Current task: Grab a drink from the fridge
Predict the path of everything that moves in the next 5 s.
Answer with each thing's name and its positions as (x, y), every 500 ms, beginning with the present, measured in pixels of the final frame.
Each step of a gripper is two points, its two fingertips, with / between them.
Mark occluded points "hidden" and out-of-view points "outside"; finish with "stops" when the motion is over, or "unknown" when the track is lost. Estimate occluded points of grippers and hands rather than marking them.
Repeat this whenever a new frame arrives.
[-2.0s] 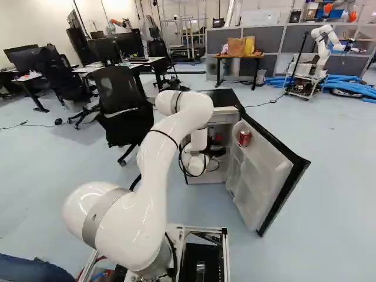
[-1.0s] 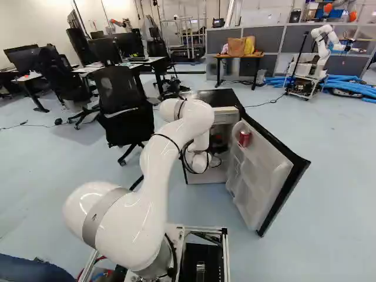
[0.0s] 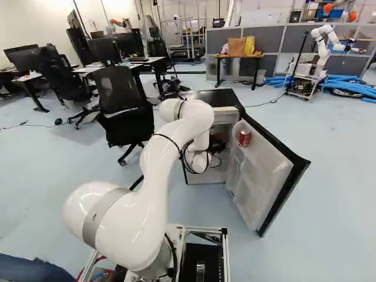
black robot gripper: (207, 145)/(226, 145) (207, 144)/(225, 145) (207, 144)/(225, 145) (207, 144)/(225, 144) (207, 143)/(225, 143) (207, 142)/(225, 143) (207, 141)/(225, 142) (207, 141)/(225, 141) (208, 140)/(224, 141) (209, 140)/(224, 140) (213, 140)/(222, 140)

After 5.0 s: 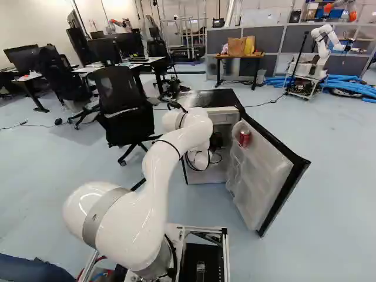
red soda can: (218, 139) (217, 136) (216, 136) (215, 136) (214, 137) (212, 138) (210, 138) (207, 139) (204, 138) (202, 134) (201, 128)
black robot gripper: (213, 140)/(222, 140) (213, 137)/(222, 138) (212, 137)/(221, 138) (211, 138)/(221, 138) (209, 138)/(219, 139) (207, 138)/(218, 139) (204, 138)/(216, 139) (201, 138)/(213, 139) (198, 137)/(211, 139) (195, 134)/(209, 135) (195, 127)/(209, 128)

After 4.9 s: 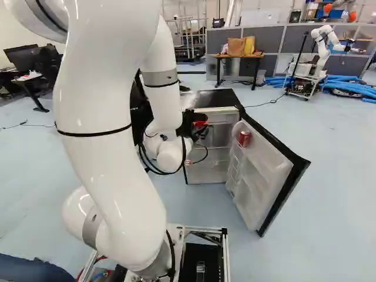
red soda can: (200, 129) (205, 121) (210, 113) (216, 105) (219, 101) (221, 99) (221, 99) (221, 98) (221, 98) hidden hidden
black robot gripper: (194, 129)/(208, 130) (198, 121)/(212, 122) (203, 113)/(217, 115) (209, 105)/(222, 107) (213, 101)/(225, 103) (215, 99)/(227, 101) (214, 99)/(230, 101) (212, 99)/(233, 101) (211, 99)/(236, 102) (216, 102)/(242, 105) (224, 106)/(251, 110)

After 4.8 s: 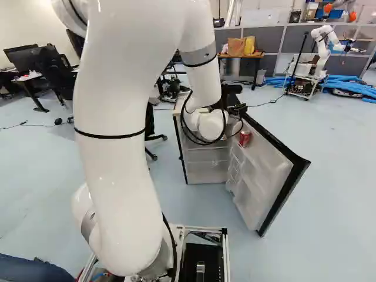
black fridge door with white lining: (263, 173) (263, 173) (263, 173) (263, 173) (263, 173) (263, 173) (263, 173) (262, 174) (260, 174) (258, 175) (252, 175)
black robot gripper: (220, 104)/(247, 107) (231, 109)/(257, 114) (243, 113)/(268, 120) (257, 115)/(282, 124) (272, 115)/(296, 127) (279, 118)/(304, 133) (274, 123)/(302, 141) (270, 127)/(299, 146) (267, 129)/(295, 149) (264, 131)/(292, 152) (260, 134)/(287, 156)

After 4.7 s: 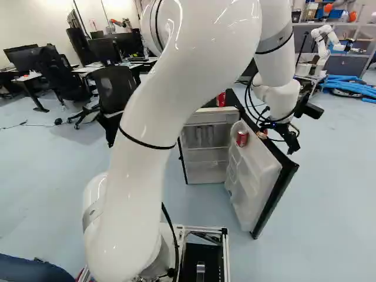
black fridge door with white lining: (257, 175) (248, 174) (238, 173) (230, 173) (227, 172) (226, 171) (224, 170) (222, 169) (220, 167) (218, 165) (216, 163)
red soda can: (242, 139) (238, 138) (235, 137) (231, 136) (231, 136) (230, 135) hidden hidden hidden hidden hidden
black robot gripper: (263, 132)/(290, 153) (259, 135)/(285, 158) (254, 138)/(281, 162) (249, 140)/(276, 166) (245, 140)/(272, 167) (240, 142)/(269, 168) (234, 142)/(264, 167) (228, 143)/(260, 167) (221, 144)/(255, 165) (213, 144)/(248, 162) (204, 143)/(241, 159)

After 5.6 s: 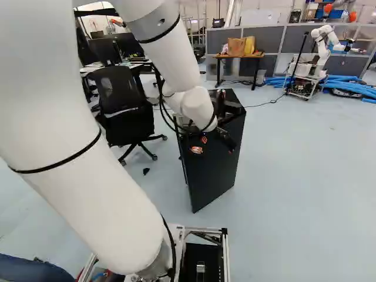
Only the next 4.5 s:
black fridge door with white lining: (213, 159) (211, 157) (210, 154) (209, 152) (209, 150) stops
black robot gripper: (194, 141)/(231, 152) (187, 137)/(224, 144) (181, 133)/(217, 136) (178, 129)/(211, 131) (176, 125)/(208, 127) (175, 124)/(208, 126) (175, 123)/(207, 125) (175, 123)/(207, 123) (175, 123)/(207, 123) (174, 125)/(207, 126)

